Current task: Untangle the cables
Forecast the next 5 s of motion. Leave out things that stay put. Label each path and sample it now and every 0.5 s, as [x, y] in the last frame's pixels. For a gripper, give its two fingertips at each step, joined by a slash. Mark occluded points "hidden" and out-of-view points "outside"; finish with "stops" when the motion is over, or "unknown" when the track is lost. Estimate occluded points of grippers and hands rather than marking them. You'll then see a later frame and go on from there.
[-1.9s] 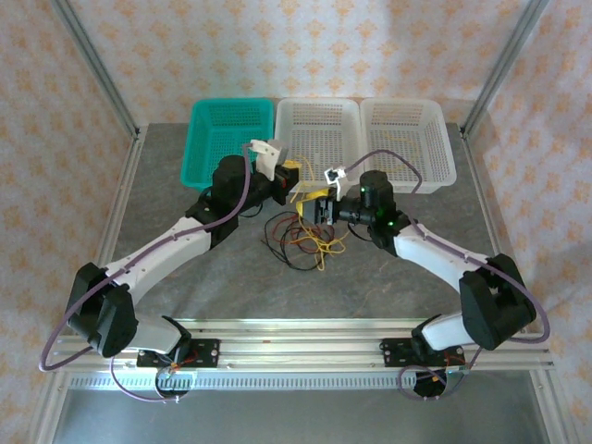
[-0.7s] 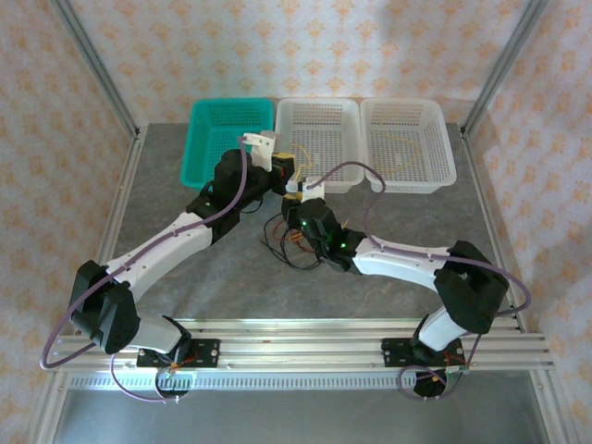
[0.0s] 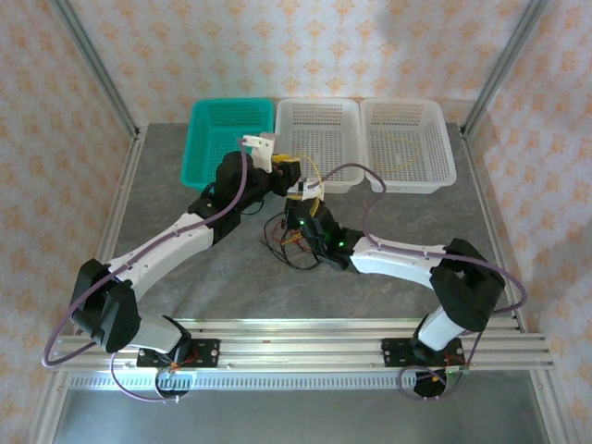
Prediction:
yellow cable: [310, 185] [331, 191] [347, 181] [354, 176] [355, 177] [357, 170] [396, 133] [406, 128] [406, 131] [405, 134] [399, 135]
robot's left gripper: [288, 157]/[299, 160] [254, 166]/[279, 170] [263, 202]/[281, 205] [283, 223]/[299, 227] [284, 231]/[300, 233] [293, 228]/[308, 230] [287, 217]/[306, 219] [302, 178]/[323, 182] [323, 163]/[344, 167] [326, 166]/[346, 171] [319, 174]/[338, 179]
robot's right gripper: [291, 198]/[291, 198] [308, 191]/[308, 191] [314, 181]/[314, 181] [312, 178]/[313, 178] [312, 178]/[312, 178] [316, 168]/[316, 168] [336, 143]/[336, 143] [377, 122]/[377, 122] [398, 114]/[398, 114] [386, 123]/[403, 126] [387, 127]/[408, 131]

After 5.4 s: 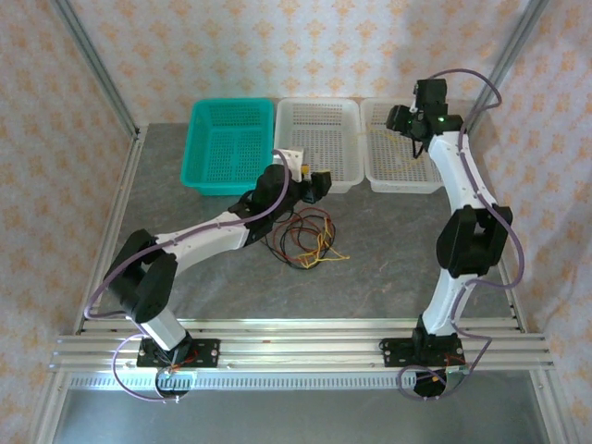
robot's left gripper: [307, 168]/[327, 172] [278, 176]/[297, 174] [273, 176]/[291, 173] [275, 177]/[292, 175] [276, 177]/[293, 175] [272, 173]/[289, 170] [265, 162]/[280, 158] [266, 162]/[281, 158] [266, 163]/[281, 159] [268, 162]/[283, 158] [291, 163]/[307, 162]
robot's right gripper: [393, 120]/[411, 126] [353, 135]/[368, 140] [352, 128]/[367, 134] [354, 133]/[366, 137] [359, 135]/[362, 136] [363, 134]/[363, 135] [356, 127]/[372, 132] [354, 131]/[369, 135] [358, 131]/[366, 133] [364, 129]/[366, 130] [376, 130]/[376, 130]

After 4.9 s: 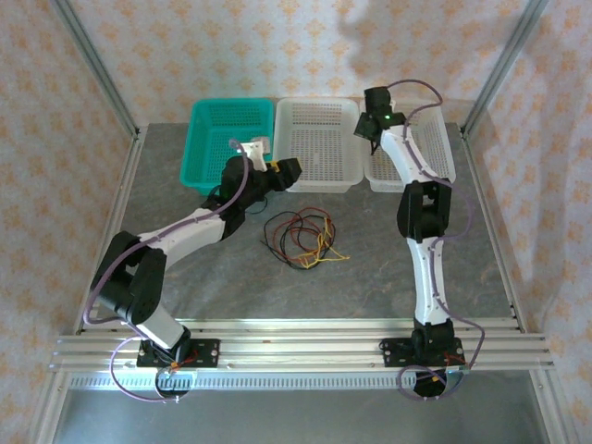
yellow cable: [396, 135] [401, 132] [412, 102] [412, 79] [391, 73] [362, 88] [345, 99] [335, 104] [330, 112] [330, 122] [332, 128]
robot's left gripper: [283, 162]/[299, 160] [311, 170]/[328, 171] [307, 167]/[324, 170] [303, 166]/[321, 169] [271, 153]/[291, 158] [279, 144]/[301, 161] [291, 117]/[308, 133] [303, 128]/[303, 128] [288, 138]/[288, 138] [295, 147]/[295, 147] [298, 151]/[298, 151]
robot's right gripper: [371, 130]/[371, 130] [386, 131]/[386, 131] [401, 96]/[401, 96] [411, 75]/[411, 75] [397, 84]/[397, 84] [365, 97]/[365, 97] [336, 124]/[336, 124] [334, 128]/[338, 128] [409, 104]/[432, 117] [360, 110]/[379, 115] [359, 104]/[376, 106]

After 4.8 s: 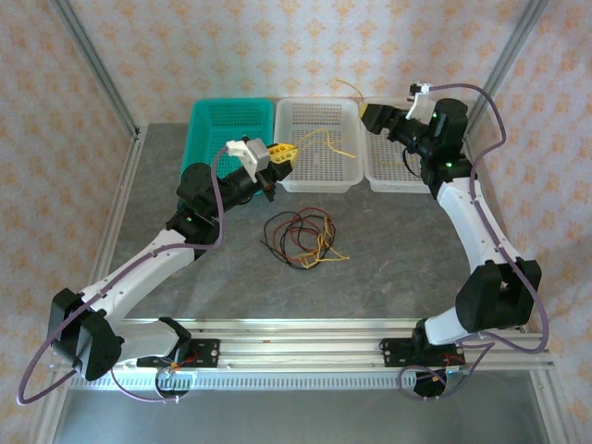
yellow cable: [331, 127] [333, 130] [329, 122] [332, 120] [375, 135] [401, 138] [404, 139] [399, 142] stops
robot's left gripper: [297, 149]/[297, 150] [298, 152]/[298, 152] [309, 122]/[309, 122] [310, 116]/[317, 118] [293, 126]/[320, 132] [288, 153]/[315, 159] [288, 168]/[315, 174] [291, 169]/[317, 176] [291, 172]/[317, 178] [282, 185]/[314, 189] [271, 235]/[301, 239]
robot's right gripper: [362, 108]/[380, 111] [360, 103]/[369, 104] [338, 116]/[338, 116] [340, 126]/[340, 126] [412, 126]/[412, 126] [462, 118]/[462, 118] [431, 136]/[431, 136] [412, 168]/[412, 168] [404, 159]/[424, 161] [419, 116]/[450, 125] [367, 180]/[389, 183]

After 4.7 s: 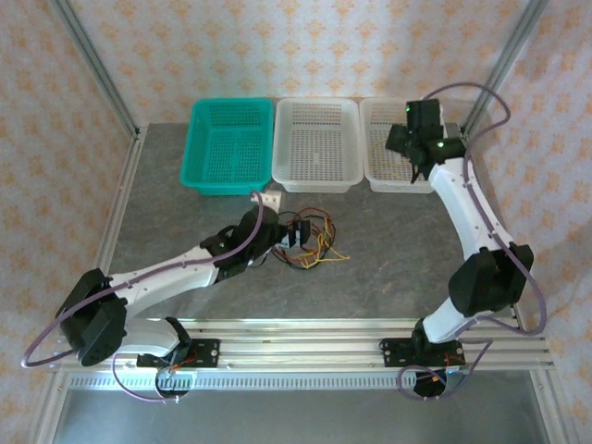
yellow cable: [321, 246] [321, 246] [321, 246] [325, 241] [304, 217] [297, 204] [298, 196] [303, 189] [309, 181] [311, 181] [314, 179]
robot's left gripper: [273, 217]/[305, 221] [281, 244]/[308, 248] [309, 243]/[328, 246] [316, 232]/[318, 233] [297, 204]/[297, 204] [284, 187]/[284, 187] [284, 187]/[284, 187] [289, 184]/[289, 184] [288, 175]/[288, 175] stops
robot's right gripper: [398, 137]/[424, 144] [354, 215]/[373, 217] [353, 230]/[371, 234] [361, 220]/[379, 226] [351, 213]/[376, 217] [345, 210]/[371, 209] [338, 198]/[358, 196] [341, 188]/[353, 184] [334, 185]/[341, 182] [325, 180]/[331, 178] [322, 172]/[323, 172]

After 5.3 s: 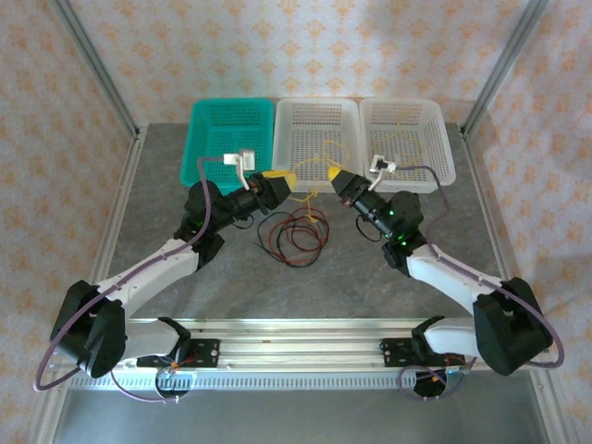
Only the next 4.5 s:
yellow cable: [318, 176] [330, 156] [330, 152] [327, 148] [327, 148] [327, 148] [328, 149] [332, 148] [361, 147] [389, 146]
robot's left gripper: [290, 173]/[295, 176] [261, 172]/[277, 177] [278, 183]/[296, 192] [304, 171]/[318, 184] [319, 174]/[325, 182] [322, 178]/[324, 181] [321, 178]/[321, 179] [322, 188]/[322, 188] [306, 192]/[306, 192] [278, 184]/[278, 184]
robot's right gripper: [331, 168]/[331, 168] [351, 153]/[351, 153] [350, 144]/[350, 144] [342, 143]/[342, 143] [341, 143]/[341, 143] [343, 143]/[343, 143] [347, 144]/[347, 144] [346, 141]/[346, 141] [391, 139]/[391, 139] [422, 141]/[422, 141]

